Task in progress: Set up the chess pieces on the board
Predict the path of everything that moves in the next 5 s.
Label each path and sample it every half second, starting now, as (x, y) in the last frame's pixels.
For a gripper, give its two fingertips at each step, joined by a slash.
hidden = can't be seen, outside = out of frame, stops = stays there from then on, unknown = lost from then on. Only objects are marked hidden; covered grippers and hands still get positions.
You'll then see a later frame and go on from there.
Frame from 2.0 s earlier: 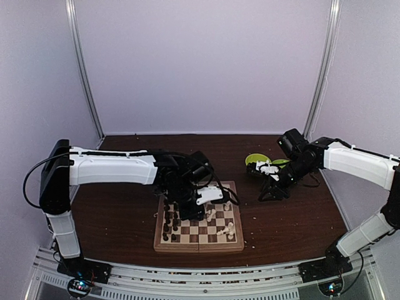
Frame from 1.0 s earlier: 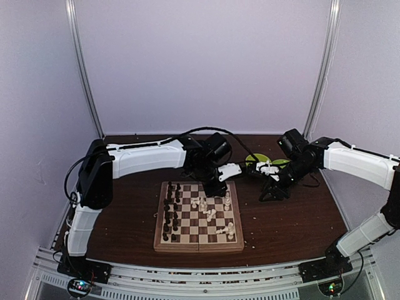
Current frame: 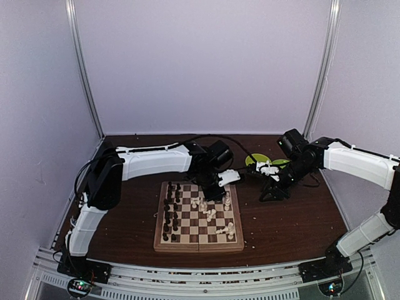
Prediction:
robot's left gripper: (219, 198)/(220, 200) (219, 198)/(220, 201) (216, 194)/(218, 201) (193, 198)/(197, 208) (211, 226)/(213, 236) (217, 225)/(219, 234) (218, 227)/(220, 235) (218, 228)/(219, 234) (217, 228)/(218, 232) stops
robot's right gripper: (260, 200)/(261, 192) (260, 200)/(261, 192) (260, 201)/(261, 192) (260, 202)/(260, 193) (252, 206)/(252, 198) (247, 209)/(247, 202) (239, 227)/(238, 219) (236, 229)/(236, 222) (234, 229)/(235, 223) (231, 231)/(232, 225) (230, 230)/(231, 223)

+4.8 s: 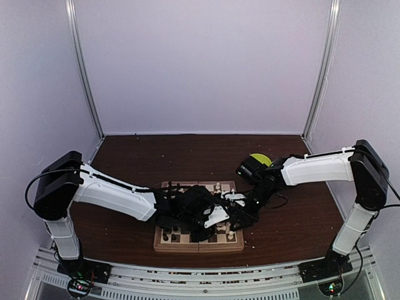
white pawn: (221, 229) (215, 230) (210, 232) (208, 232) (217, 229) (215, 229) (214, 229) (212, 230) (209, 231) (209, 231) (211, 216)
white knight: (227, 227) (222, 228) (217, 229) (215, 229) (225, 228) (225, 226) (224, 225) (224, 224) hidden (231, 228) (231, 228)
robot's left gripper: (216, 229)/(216, 232) (213, 229)/(213, 232) (204, 232)/(205, 235) (199, 234)/(200, 236) (212, 230)/(213, 232) (212, 230)/(213, 232) (212, 230)/(213, 232) (206, 231)/(207, 234) stops
robot's right gripper: (231, 230)/(232, 223) (227, 228)/(228, 221) (225, 226)/(226, 219) (222, 222)/(223, 215) (225, 225)/(227, 218) (225, 226)/(227, 220) (225, 222)/(225, 220) (227, 218)/(227, 217) (233, 221)/(233, 220) (232, 226)/(232, 224) (232, 228)/(232, 224)

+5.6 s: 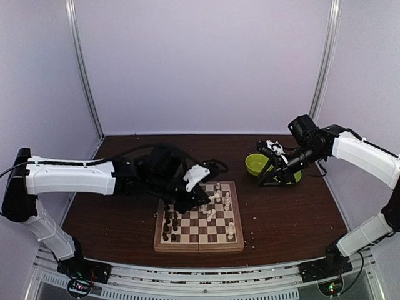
white pawn: (213, 197) hidden hidden (236, 174) (235, 175) (236, 177) hidden hidden (229, 176) (230, 196) (232, 209)
robot's left gripper: (207, 198)/(208, 201) (221, 183)/(222, 184) (224, 188)/(225, 189) (212, 183)/(217, 186) (221, 165)/(226, 175) (229, 163)/(233, 172) (235, 168)/(237, 178) (239, 174)/(240, 177) (234, 166)/(235, 168) (232, 189)/(233, 192) (234, 203)/(235, 205)
robot's right gripper: (259, 186)/(258, 179) (249, 184)/(245, 169) (234, 192)/(229, 179) (235, 188)/(234, 185) (233, 188)/(232, 184) (233, 189)/(232, 186) (233, 190)/(232, 187) (233, 190)/(232, 187) (253, 191)/(252, 180) (272, 180)/(274, 172) (271, 181)/(273, 173)

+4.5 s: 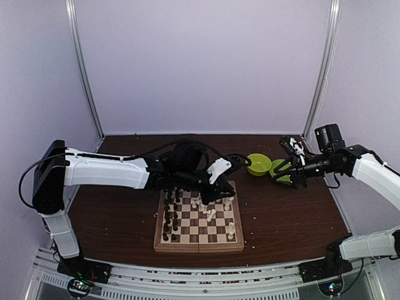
white pawn: (231, 198) (232, 209) (229, 219) hidden hidden hidden hidden (229, 219) stops
robot's left gripper: (233, 191)/(233, 194) (234, 204)/(235, 206) (232, 214)/(233, 216) (233, 216)/(234, 218) (234, 217)/(234, 220) (233, 216)/(234, 218) (233, 216)/(233, 218) (231, 215)/(232, 221) (218, 212)/(220, 221) (203, 204)/(207, 211) (205, 213)/(210, 219)
robot's right gripper: (272, 180)/(274, 172) (271, 181)/(273, 173) (271, 182)/(273, 174) (271, 183)/(272, 175) (271, 183)/(272, 175) (271, 184)/(272, 176) (271, 185)/(272, 176) (271, 185)/(272, 177) (271, 186)/(272, 178) stops

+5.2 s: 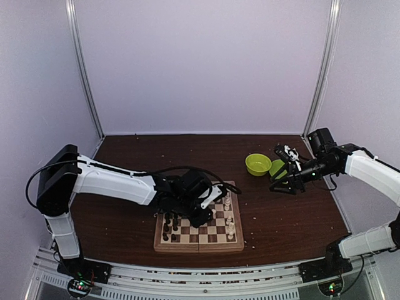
white bishop: (211, 216) (213, 214) (212, 214) (206, 215) (206, 209) (206, 189) (205, 179) (203, 177) (191, 167) (175, 164) (160, 162)
white pawn: hidden hidden hidden (205, 214) (208, 211) (210, 190) (210, 180) (210, 180) (211, 184) hidden hidden
robot's left gripper: (207, 213)/(211, 219) (208, 214)/(211, 218) (209, 216)/(211, 219) (197, 220)/(199, 222) (199, 214)/(200, 216) (200, 193)/(201, 195) (200, 185)/(201, 186) (200, 185)/(201, 186) (182, 170)/(183, 172) (150, 163)/(152, 164) (145, 164)/(147, 165)
robot's right gripper: (270, 189)/(271, 181) (270, 189)/(271, 181) (270, 189)/(270, 181) (256, 204)/(253, 193) (242, 212)/(238, 199) (220, 197)/(221, 184) (210, 189)/(211, 177) (208, 187)/(208, 184) (210, 195)/(210, 193) (202, 214)/(202, 211) (211, 217)/(209, 215)

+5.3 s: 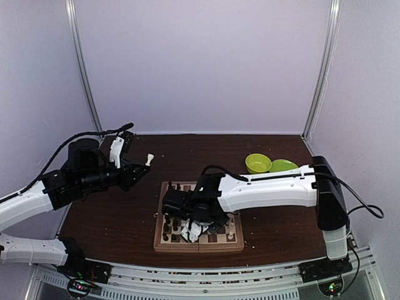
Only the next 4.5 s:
white bishop: (149, 160) (151, 162) (152, 165) (161, 162) (184, 176) hidden hidden hidden (216, 175) (222, 168)
robot's left gripper: (146, 167)/(148, 168) (148, 169)/(150, 170) (149, 172)/(151, 173) (153, 173)/(155, 174) (178, 179)/(180, 180) (202, 189)/(203, 188) (205, 193)/(206, 193) (205, 194)/(206, 194) (201, 177)/(204, 179) (211, 144)/(215, 155)
robot's right gripper: (213, 215)/(211, 212) (216, 215)/(213, 214) (216, 218)/(208, 212) (223, 219)/(214, 210) (253, 198)/(249, 184) (220, 194)/(215, 178) (216, 197)/(212, 183) (216, 194)/(214, 188) (217, 190)/(217, 185) (220, 179)/(220, 175)

